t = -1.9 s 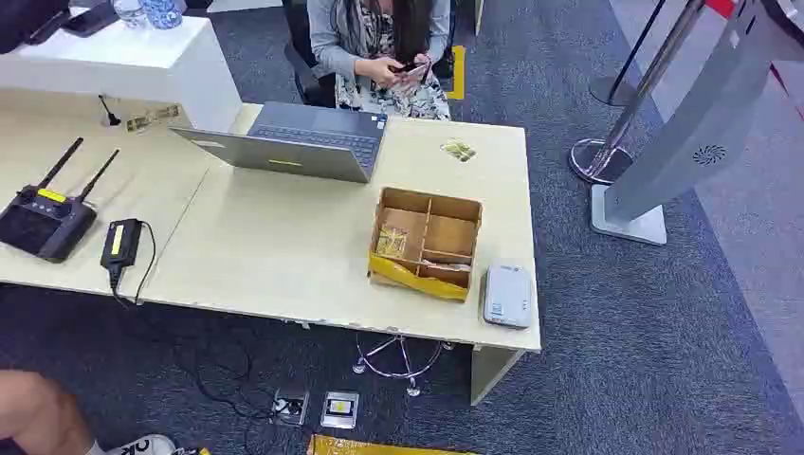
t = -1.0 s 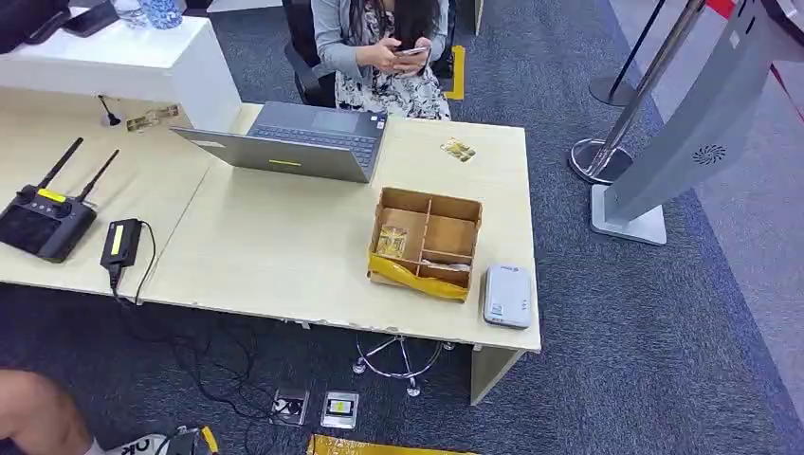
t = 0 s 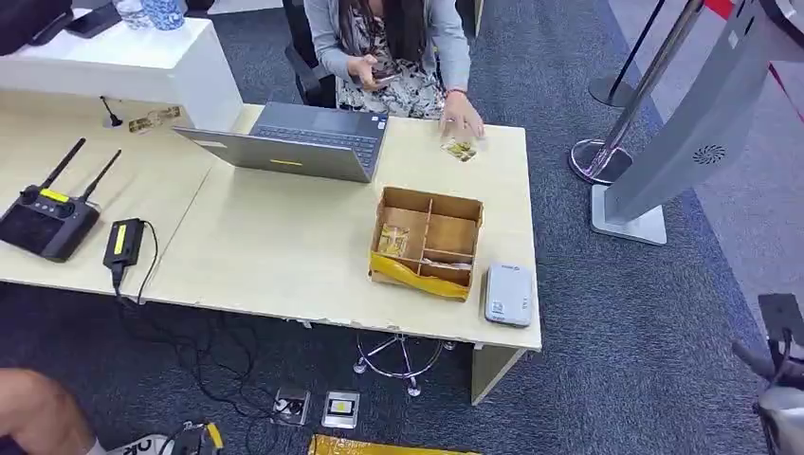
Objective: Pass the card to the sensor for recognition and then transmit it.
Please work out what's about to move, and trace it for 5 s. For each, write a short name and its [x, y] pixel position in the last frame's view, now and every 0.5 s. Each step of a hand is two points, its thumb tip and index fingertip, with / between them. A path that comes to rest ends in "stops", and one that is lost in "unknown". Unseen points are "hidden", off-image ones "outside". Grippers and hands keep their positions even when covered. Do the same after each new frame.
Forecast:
gold patterned card: [461, 151] [464, 148] [451, 138] [477, 140] [488, 165] [494, 183] [497, 186] [509, 184] [522, 206] [552, 239] [563, 263]
robot hand: [735, 344]/[799, 314] [637, 235]/[692, 176] [585, 216]/[619, 160] [516, 216]/[540, 157] [505, 207]/[529, 150] [498, 200]/[521, 147] [500, 195]/[508, 162] [507, 191]/[504, 176] [516, 212]/[511, 202] [548, 246]/[544, 236] [560, 269]/[558, 259]
human hand on the left: [376, 60]/[383, 82] [358, 72]/[362, 83] [362, 57]/[359, 75] [338, 59]/[345, 69] [319, 56]/[327, 63] [307, 54]/[316, 59] [304, 54]/[313, 59] [308, 54]/[316, 62] [350, 65]/[366, 68] [364, 69]/[379, 73] [370, 57]/[374, 71]
human hand on the right: [445, 131]/[462, 142] [455, 128]/[464, 147] [459, 127]/[466, 133] [479, 131]/[491, 138] [486, 157]/[498, 168] [492, 175]/[503, 188] [495, 179]/[508, 194] [499, 174]/[507, 185] [421, 78]/[412, 93] [394, 58]/[384, 73] [391, 58]/[385, 72]

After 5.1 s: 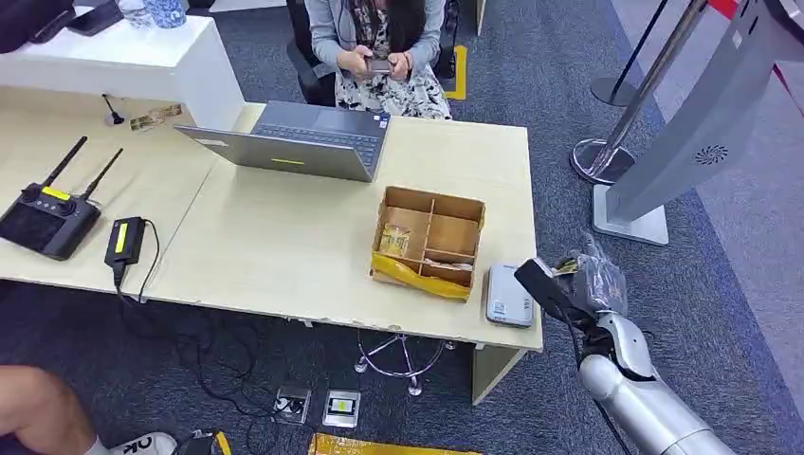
gold patterned card: [564, 268] [554, 273] [545, 278] [535, 290] [546, 277] [557, 264] [565, 233] [543, 191] [487, 172] [477, 171] [454, 152]
robot hand: [562, 273]/[559, 263] [555, 278]/[553, 266] [545, 283]/[541, 271] [534, 295]/[530, 284] [545, 282]/[540, 271] [555, 269]/[550, 258] [562, 239]/[556, 227] [541, 198]/[534, 184] [489, 180]/[481, 165] [481, 177]/[475, 162] [457, 194]/[466, 142]
human hand on the left: [372, 54]/[373, 70] [368, 57]/[371, 72] [367, 57]/[371, 70] [367, 57]/[371, 72] [368, 57]/[372, 72] [370, 57]/[373, 72] [369, 57]/[372, 72] [359, 55]/[365, 69] [344, 53]/[356, 63] [314, 36]/[325, 53] [308, 35]/[318, 52]
human hand on the right: [391, 58]/[386, 72] [388, 54]/[384, 70] [388, 53]/[384, 69] [387, 54]/[383, 70] [387, 54]/[383, 70] [387, 54]/[383, 70] [388, 54]/[384, 70] [394, 57]/[388, 74] [407, 63]/[397, 82] [474, 155]/[467, 166] [464, 141]/[454, 150]

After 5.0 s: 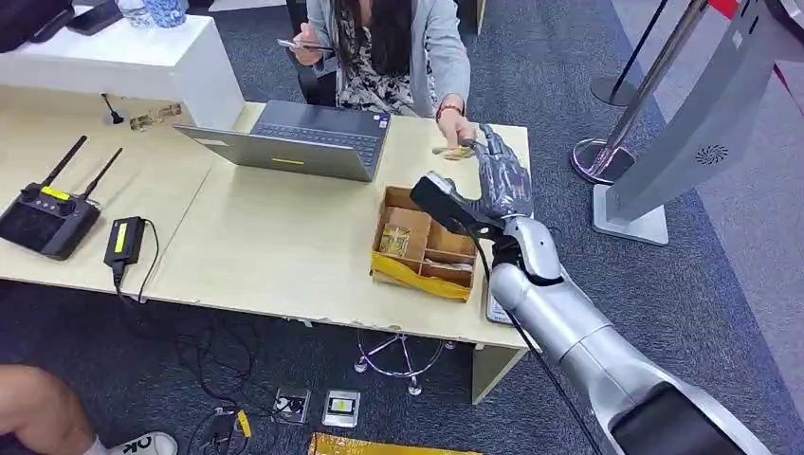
robot hand: [457, 194]/[466, 142] [469, 216]/[488, 157] [481, 239]/[510, 172] [492, 261]/[531, 187] [470, 282]/[498, 210] [457, 290]/[472, 217] [437, 303]/[450, 233] [427, 300]/[440, 230] [430, 293]/[441, 230] [432, 285]/[443, 229] [437, 280]/[450, 222]
human hand on the left: [308, 35]/[318, 52] [323, 38]/[333, 52] [338, 40]/[349, 53] [353, 43]/[364, 54] [353, 41]/[364, 54] [359, 40]/[367, 53] [356, 36]/[366, 50] [356, 35]/[366, 49] [357, 32]/[367, 46] [359, 28]/[369, 43] [361, 25]/[371, 40]
human hand on the right: [464, 141]/[454, 150] [434, 106]/[425, 118] [404, 72]/[396, 87] [374, 38]/[367, 55] [374, 38]/[367, 55] [374, 38]/[367, 54] [377, 34]/[369, 52] [377, 29]/[372, 47] [379, 26]/[374, 43] [381, 23]/[375, 40] [383, 20]/[377, 38]

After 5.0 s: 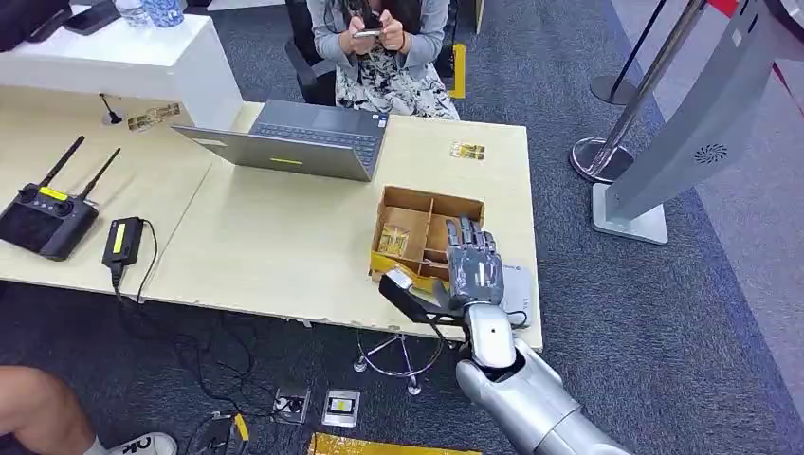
brown card: [446, 263] [446, 263] [442, 258] [441, 257] [441, 255] [442, 253] [442, 250] [448, 243] [458, 234] [463, 212] [464, 182]
robot hand: [437, 280]/[450, 222] [443, 283]/[456, 225] [446, 266]/[452, 251] [446, 266]/[452, 251] [446, 264]/[452, 249] [447, 261]/[452, 245] [447, 258]/[452, 241] [454, 250]/[459, 233] [464, 239]/[470, 220] [469, 217]/[475, 197] [470, 187]/[476, 166]
human hand on the left: [361, 25]/[371, 40] [362, 24]/[373, 40] [362, 33]/[369, 49] [358, 37]/[368, 52] [354, 38]/[366, 53] [352, 36]/[364, 51] [349, 34]/[361, 49] [346, 33]/[359, 47] [343, 33]/[357, 47] [338, 34]/[352, 48] [333, 36]/[345, 52]
human hand on the right: [383, 20]/[377, 38] [384, 19]/[379, 36] [432, 85]/[446, 103] [420, 89]/[426, 105] [406, 82]/[406, 99] [393, 60]/[387, 79] [379, 38]/[368, 58] [385, 53]/[375, 75] [405, 92]/[400, 116] [422, 122]/[427, 147] [437, 145]/[456, 172]

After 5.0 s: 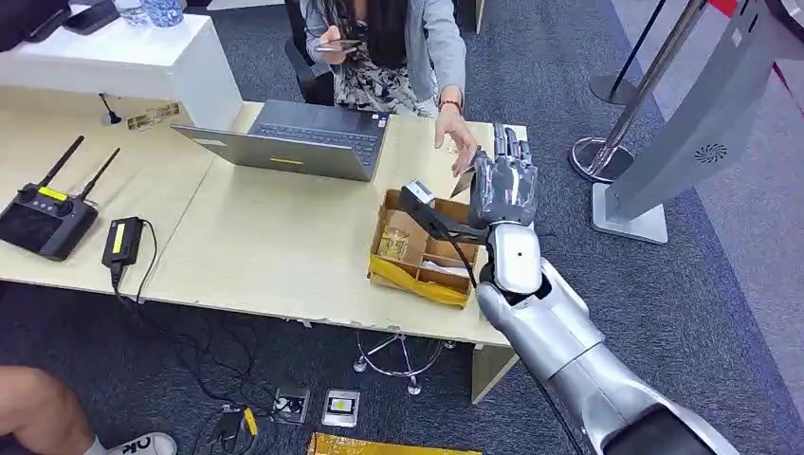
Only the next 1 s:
brown card: [464, 182] [453, 182] [443, 181]
robot hand: [470, 187]/[476, 166] [459, 187]/[465, 166] [448, 187]/[454, 166]
human hand on the left: [333, 36]/[345, 52] [324, 42]/[336, 58] [316, 48]/[327, 65]
human hand on the right: [437, 145]/[456, 172] [439, 155]/[447, 175] [442, 166]/[439, 178]

